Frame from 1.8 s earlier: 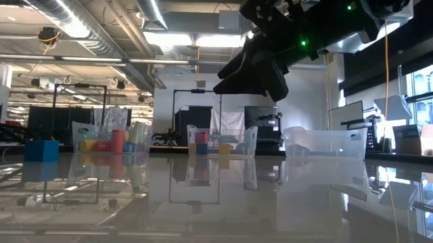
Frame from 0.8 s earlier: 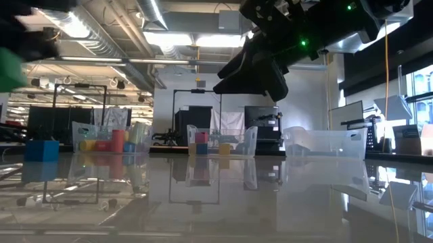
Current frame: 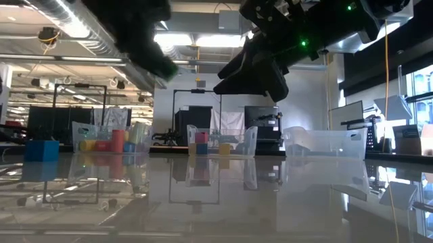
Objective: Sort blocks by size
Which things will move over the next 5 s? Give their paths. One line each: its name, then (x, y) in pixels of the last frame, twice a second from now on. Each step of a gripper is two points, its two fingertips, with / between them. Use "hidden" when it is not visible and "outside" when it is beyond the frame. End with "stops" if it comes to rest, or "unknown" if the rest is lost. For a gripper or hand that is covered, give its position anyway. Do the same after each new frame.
green cube: (167, 68) (201, 91) (208, 112) (208, 113) (213, 134) (219, 148) stops
robot's left gripper: (172, 80)/(171, 76) (201, 98)/(205, 98) (206, 116)/(212, 116) (207, 118)/(213, 117) (205, 119)/(214, 118) (203, 94)/(213, 91) (165, 48)/(166, 38) (114, 57)/(108, 43) (128, 74)/(122, 56) (127, 88)/(123, 72) (127, 87)/(123, 72)
robot's right gripper: (214, 92)/(218, 78) (214, 93)/(218, 79) (215, 94)/(218, 79) (215, 94)/(219, 79) (215, 94)/(219, 79) (217, 97)/(219, 82) (216, 97)/(219, 82) (214, 97)/(212, 83) (264, 75)/(245, 66) (401, 68)/(351, 73) outside

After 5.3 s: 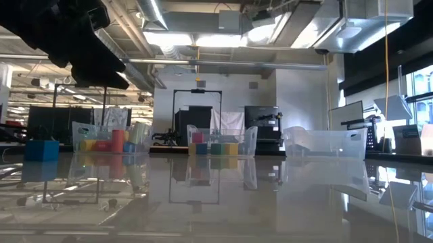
yellow cube: hidden hidden hidden hidden hidden hidden (302, 92) (268, 94) (243, 102) (235, 119) (231, 138)
robot's right gripper: outside outside outside outside outside outside (311, 98)/(303, 92) (259, 100)/(257, 96) (234, 101)/(236, 98) (232, 115)/(235, 108) (242, 90)/(240, 82)

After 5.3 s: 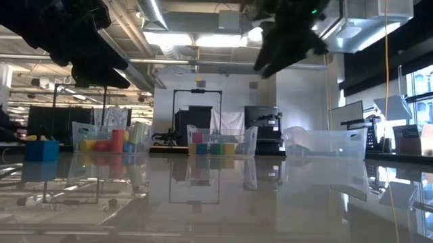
robot's right gripper: (265, 77)/(256, 71) (369, 62)/(337, 72) outside outside outside outside outside outside (427, 146)/(383, 140) (402, 139)/(382, 135) (384, 164)/(371, 157)

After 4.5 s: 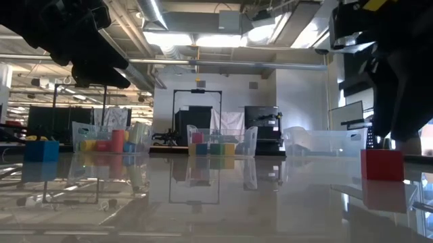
red cube: (382, 165) (382, 165) (348, 150) (291, 125) (244, 105) (242, 105) (239, 114) (239, 149) stops
robot's right gripper: (402, 139)/(382, 135) (384, 164)/(371, 157) (381, 175)/(372, 170) (278, 121)/(276, 116) (238, 112)/(239, 108) (231, 108)/(234, 105) (235, 109)/(240, 106) (233, 96)/(236, 91) (251, 57)/(246, 59) (298, 28)/(280, 42) outside/(391, 17)

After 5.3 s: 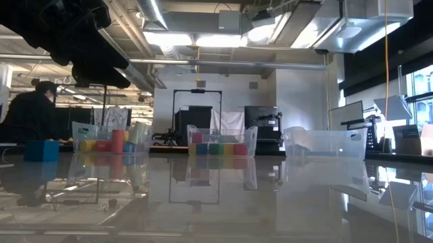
yellow cube: hidden hidden hidden hidden hidden hidden hidden (384, 97) (319, 94) (258, 93) (239, 102)
robot's right gripper: outside outside outside outside outside outside outside outside (304, 95)/(299, 94) (249, 91)/(249, 88) (231, 102)/(234, 98)

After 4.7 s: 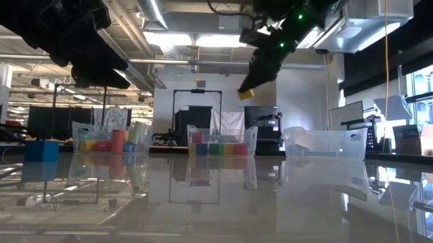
yellow cube: (246, 92) (235, 109) (238, 139) (239, 146) stops
robot's left gripper: (130, 86)/(127, 71) (130, 86)/(127, 70) (131, 84)/(127, 69) (103, 49)/(82, 26) outside outside outside outside outside outside outside
robot's right gripper: (241, 92)/(242, 89) (228, 109)/(231, 106) (228, 121)/(233, 114) (219, 98)/(223, 91) (213, 90)/(213, 82) (212, 83)/(211, 74) (215, 87)/(213, 77) (215, 87)/(213, 77) (215, 87)/(213, 77) (217, 90)/(215, 80) (219, 91)/(216, 82)

